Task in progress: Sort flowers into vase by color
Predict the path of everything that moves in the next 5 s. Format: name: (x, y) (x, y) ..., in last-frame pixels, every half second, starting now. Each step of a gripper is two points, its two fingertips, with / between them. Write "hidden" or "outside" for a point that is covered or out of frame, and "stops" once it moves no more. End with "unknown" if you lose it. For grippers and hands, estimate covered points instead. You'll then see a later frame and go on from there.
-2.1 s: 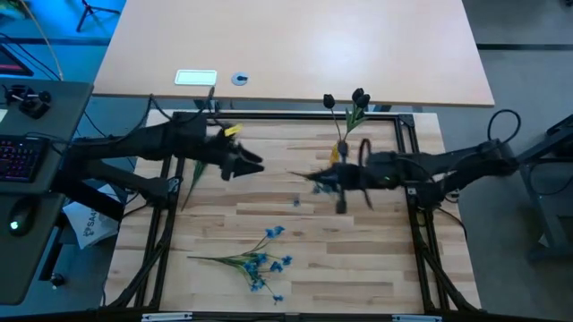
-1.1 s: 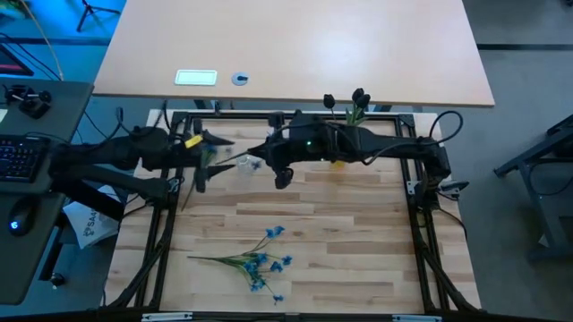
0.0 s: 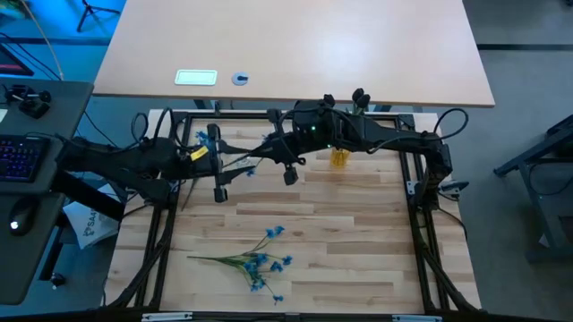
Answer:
sparse blue flower sprig: (261, 154) (263, 155) (269, 164) (267, 153) (264, 142) (261, 133) (261, 134) (260, 132) (257, 126) (215, 89) (210, 93)
robot's left gripper: (253, 151)/(255, 164) (244, 151)/(245, 156) (238, 142)/(242, 155) (224, 135)/(230, 151) (223, 149)/(223, 161) (240, 168)/(239, 163) (253, 175)/(251, 169) (249, 164)/(248, 163) (249, 160)/(249, 159) (227, 131)/(227, 131) (224, 121)/(224, 121)
robot's right gripper: (251, 155)/(251, 155) (251, 153)/(251, 153) (254, 138)/(254, 138) (252, 152)/(252, 152) (252, 150)/(252, 150) (245, 153)/(245, 153) (245, 155)/(245, 155) (246, 153)/(246, 153) (245, 154)/(244, 153) (248, 135)/(249, 119) (292, 102)/(301, 80)

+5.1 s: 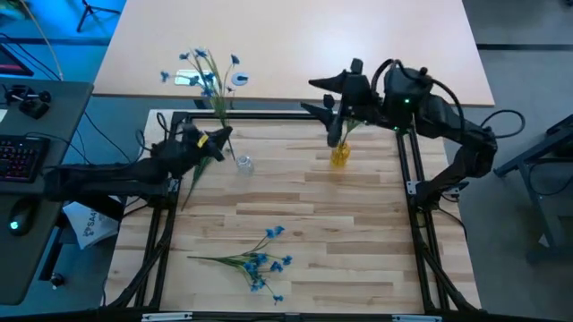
sparse blue flower sprig: (212, 98) (219, 102) (225, 104) (230, 105) (234, 108) (242, 113) (255, 121) (266, 130) stops
robot's left gripper: (231, 127)/(231, 127) (245, 128)/(245, 128) (241, 130)/(241, 130) (245, 134)/(245, 134) (249, 139)/(249, 139) (249, 141)/(249, 141) (252, 148)/(254, 151) (246, 147)/(250, 153) (234, 143)/(239, 151) (206, 155)/(213, 162) (193, 172)/(202, 177)
robot's right gripper: (300, 104)/(308, 84) (294, 118)/(301, 100) (292, 119)/(299, 100) (292, 119)/(298, 100) (292, 120)/(298, 100) (292, 122)/(299, 103) (293, 124)/(300, 105) (293, 124)/(300, 105) (294, 125)/(300, 105) (295, 127)/(301, 108) (298, 121)/(304, 102)

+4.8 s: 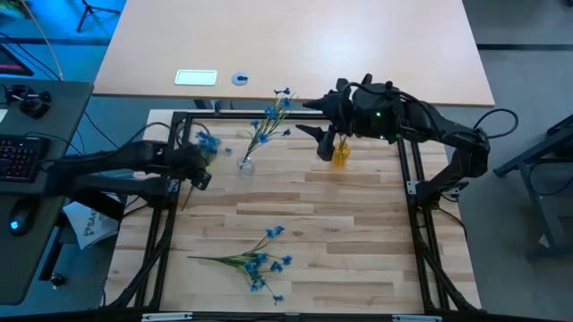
compact blue flower bunch: (201, 165) (201, 165) (201, 165) (201, 165) (201, 165) (201, 166) (201, 166) (201, 166) (201, 165) (216, 139) (207, 95)
robot's left gripper: (195, 170)/(204, 175) (191, 171)/(200, 176) (195, 166)/(204, 170) (193, 168)/(202, 172) (188, 168)/(198, 170) (194, 170)/(204, 173) (194, 170)/(203, 173) (194, 172)/(203, 175) (195, 177)/(203, 179) (214, 151)/(215, 151) (220, 110)/(220, 110)
robot's right gripper: (297, 125)/(303, 106) (298, 118)/(305, 100) (299, 121)/(306, 103) (302, 124)/(309, 107) (302, 125)/(309, 107) (303, 126)/(310, 108) (304, 127)/(311, 110) (305, 130)/(311, 113) (305, 132)/(310, 115) (304, 137)/(309, 119) (304, 139)/(309, 121)

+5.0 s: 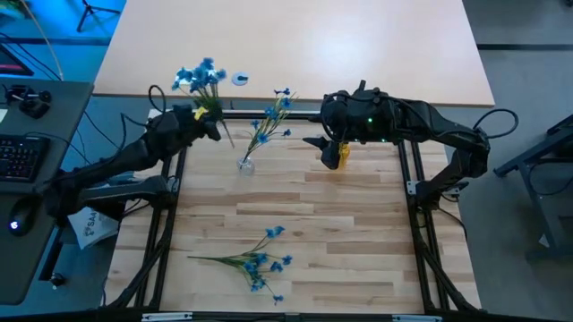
sparse blue flower sprig: (267, 126) (267, 126) (266, 126) (263, 127) (258, 126) (255, 124) (260, 123) stops
compact blue flower bunch: (207, 95) (228, 111) (231, 118) (232, 127) (237, 136) (250, 153) (254, 153) stops
robot's left gripper: (220, 110)/(220, 110) (236, 125)/(236, 125) (240, 129)/(240, 129) (237, 137)/(237, 137) (240, 143)/(242, 145) (245, 158)/(248, 165) (234, 158)/(238, 166) (220, 164)/(222, 174) (210, 235)/(207, 248) (220, 257)/(217, 270) (225, 254)/(223, 267)

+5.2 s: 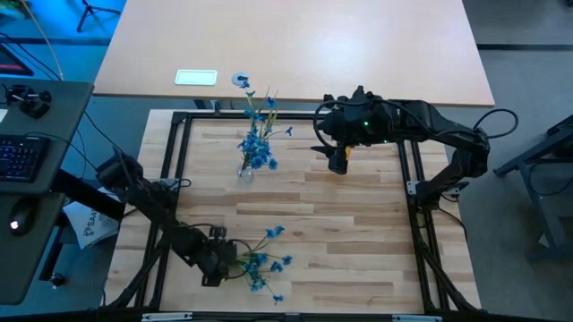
compact blue flower bunch: (255, 154) (253, 152) (247, 148) (243, 146) (245, 147) stops
wide blue flower sprig: (249, 262) (240, 216) (216, 152) (197, 126) (195, 104) (203, 107) (206, 115) (209, 117) (211, 116) (216, 117) (227, 122)
robot's left gripper: (227, 255)/(226, 266) (226, 240)/(226, 240) (220, 175)/(220, 175) (207, 153)/(207, 153) (219, 130)/(219, 130) (216, 129)/(216, 129) (222, 137)/(222, 137) (225, 139)/(225, 139) (227, 138)/(227, 138) (231, 137)/(231, 137) (236, 141)/(236, 141)
robot's right gripper: (311, 148)/(314, 130) (311, 148)/(314, 130) (310, 147)/(314, 130) (307, 143)/(311, 126) (304, 141)/(309, 123) (304, 141)/(309, 124) (304, 141)/(309, 124) (304, 137)/(310, 121) stops

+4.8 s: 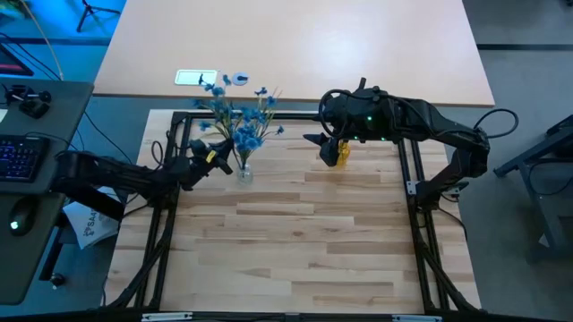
sparse blue flower sprig: (257, 126) (260, 128) (263, 131) (268, 136) (270, 141) stops
compact blue flower bunch: (246, 148) (249, 151) (251, 155) (255, 161) (249, 163) stops
wide blue flower sprig: (223, 120) (233, 126) (242, 133) (250, 138) (246, 137) stops
robot's left gripper: (234, 139)/(234, 139) (242, 148)/(242, 149) (243, 153)/(244, 154) (243, 153)/(247, 160) (236, 148)/(242, 157) (228, 141)/(234, 150) (213, 124)/(221, 134) (194, 112)/(203, 123) (191, 141)/(190, 143) (213, 161)/(213, 161) (217, 162)/(217, 162)
robot's right gripper: (304, 136)/(310, 120) (304, 133)/(311, 117) (305, 129)/(312, 113) (305, 129)/(312, 113) (305, 129)/(312, 113) (305, 129)/(312, 113) (305, 129)/(312, 113) (305, 129)/(312, 113) (305, 129)/(312, 113) (309, 139)/(314, 121) (341, 144)/(341, 142)

